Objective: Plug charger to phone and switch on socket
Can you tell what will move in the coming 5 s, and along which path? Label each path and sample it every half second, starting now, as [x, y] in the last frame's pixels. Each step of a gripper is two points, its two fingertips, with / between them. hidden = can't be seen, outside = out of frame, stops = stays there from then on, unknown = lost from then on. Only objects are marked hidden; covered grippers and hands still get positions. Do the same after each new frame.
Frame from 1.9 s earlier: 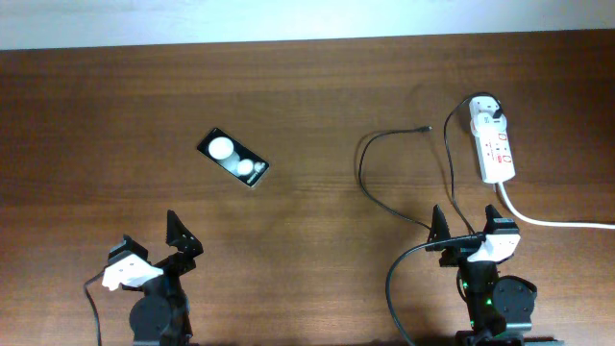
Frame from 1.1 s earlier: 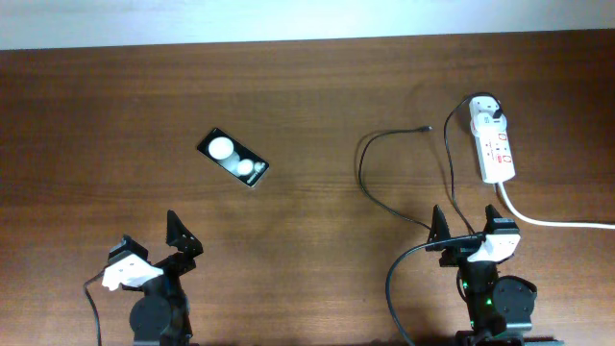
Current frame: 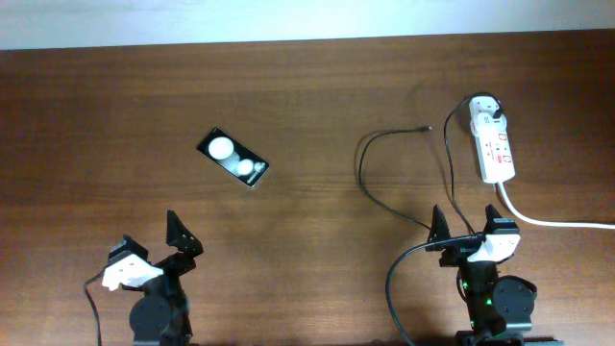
robot's left gripper: [128, 238]/[170, 213] [128, 238]/[169, 213] [118, 210]/[169, 190] [157, 121]/[210, 105] [185, 132]/[228, 101] [199, 157]/[231, 126] [217, 169]/[246, 141] [219, 175]/[248, 147] [220, 173]/[249, 147] [222, 172]/[250, 145] [226, 169]/[246, 148]

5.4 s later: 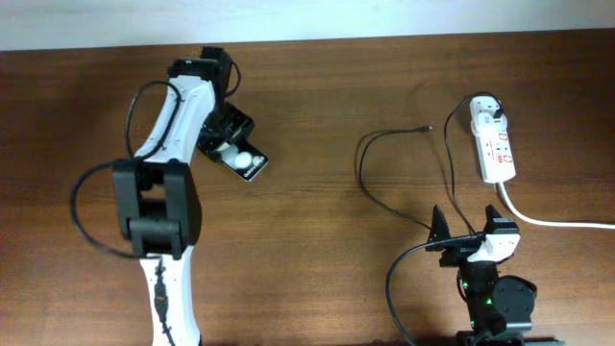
black smartphone: [232, 151] [215, 154] [227, 162] [253, 166] [271, 163] [299, 163] [298, 164] [314, 161] [299, 181] [284, 198] [274, 205]
robot's left gripper: [222, 160]/[244, 139] [188, 165]/[219, 140] [214, 169]/[248, 148] [237, 172]/[268, 151] [260, 173]/[286, 148] [288, 172]/[311, 144] [288, 174]/[312, 146] [176, 217]/[216, 172] [184, 265]/[198, 219] [269, 233]/[274, 189] [271, 213]/[271, 191]
robot's right gripper: [437, 208]/[487, 207] [437, 208]/[487, 207] [413, 216]/[445, 211] [396, 234]/[402, 232] [340, 198]/[356, 205] [306, 172]/[322, 175] [317, 169]/[320, 170] [333, 166]/[334, 167] [329, 179]/[330, 179] [300, 202]/[300, 203] [288, 212]/[289, 212]

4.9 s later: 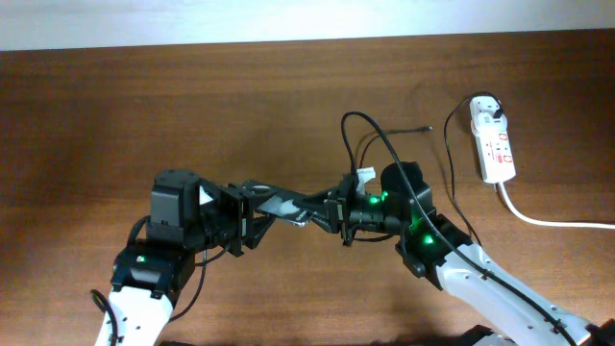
black smartphone: [276, 203] [269, 207] [256, 222] [238, 248] [236, 244] [236, 244] [239, 244] [253, 227] [292, 161] [290, 149] [280, 150]
black charger cable: [428, 179] [428, 179] [428, 179] [428, 179] [428, 179] [425, 181] [423, 187] [431, 193] [442, 209] [419, 219] [410, 216]
robot's left gripper: [272, 216]/[273, 192] [270, 205]/[270, 199] [247, 205]/[247, 205] [238, 243]/[238, 243] [239, 239]/[240, 239] [239, 239]/[240, 239] [239, 239]/[240, 238] [253, 231]/[253, 230] [307, 140]/[308, 140] [291, 138]/[291, 138] [290, 142]/[290, 142]
robot's right gripper: [295, 204]/[295, 205] [286, 209]/[286, 210] [288, 205]/[293, 229] [344, 194]/[383, 214] [399, 114]/[424, 136] [391, 131]/[394, 132] [361, 141]/[384, 149] [373, 148]/[373, 148] [398, 239]/[398, 239] [332, 242]/[332, 242] [326, 233]/[326, 232]

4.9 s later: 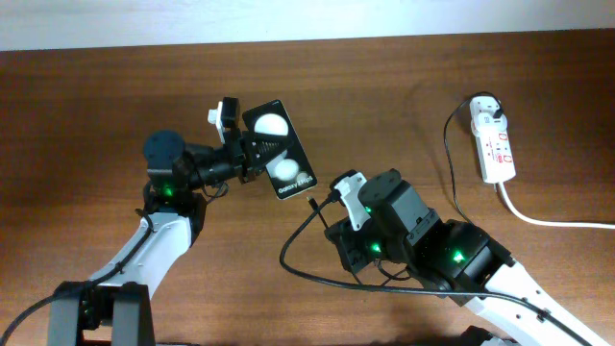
black smartphone: [280, 150] [280, 151] [280, 153] [279, 152] [278, 152] [274, 149] [274, 148] [278, 153] [268, 153] [260, 153] [261, 153]
robot's left gripper: [290, 142]/[290, 142] [289, 146]/[289, 145] [289, 145]/[289, 145] [289, 145]/[289, 144] [288, 145]/[288, 144] [285, 142]/[285, 142] [284, 141]/[284, 141] [288, 146]/[288, 146] [286, 148]/[286, 148] [271, 146]/[271, 146] [271, 146]/[271, 146]
robot's right gripper: [328, 233]/[329, 233] [323, 233]/[323, 233] [321, 231]/[321, 231] [319, 230]/[319, 230] [317, 229]/[317, 229] [314, 225]/[314, 225] [304, 228]/[305, 228] [312, 233]/[312, 233] [338, 256]/[338, 255] [310, 248]/[310, 248] [301, 238]/[301, 238]

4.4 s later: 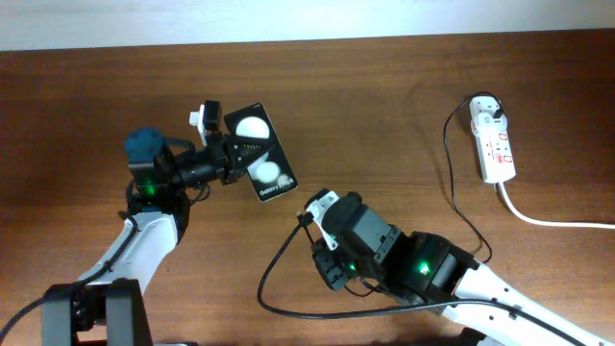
black charger cable: [412, 225] [407, 222] [403, 220] [401, 219] [401, 219] stops
robot's right gripper: [315, 248]/[315, 248] [301, 241]/[302, 241] [298, 234]/[298, 234] [296, 233]/[296, 233] [293, 232]/[294, 232] [293, 232]/[294, 232] [296, 235]/[296, 234] [294, 233]/[295, 233] [291, 230]/[291, 230] [288, 228]/[288, 228] [277, 234]/[286, 228]

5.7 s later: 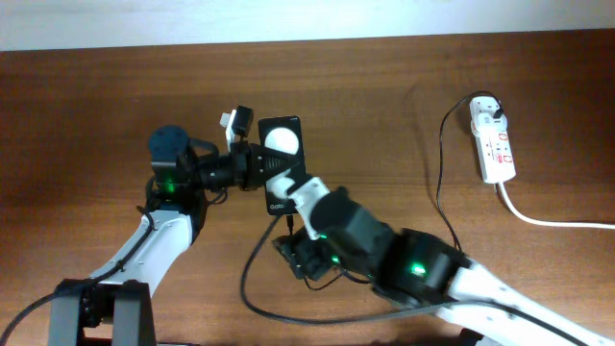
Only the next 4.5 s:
black smartphone: [283, 165] [336, 158] [333, 164] [329, 170] [328, 170] stops
black charger cable: [396, 221] [420, 217] [419, 220] [418, 222] stops
robot's left gripper: [295, 161]/[295, 161] [347, 152]/[347, 152] [348, 136]/[349, 135] [338, 166]/[344, 164] [318, 163]/[350, 153] [256, 169]/[296, 163] [142, 186]/[203, 169] [84, 321]/[151, 298] outside outside
robot's right gripper: [274, 241]/[302, 219] [373, 294]/[413, 249] [378, 300]/[419, 257] [379, 300]/[419, 257] [379, 300]/[419, 257] [378, 300]/[419, 257] [379, 301]/[419, 257] [368, 286]/[408, 240] [433, 230]/[434, 230] [534, 155]/[534, 155]

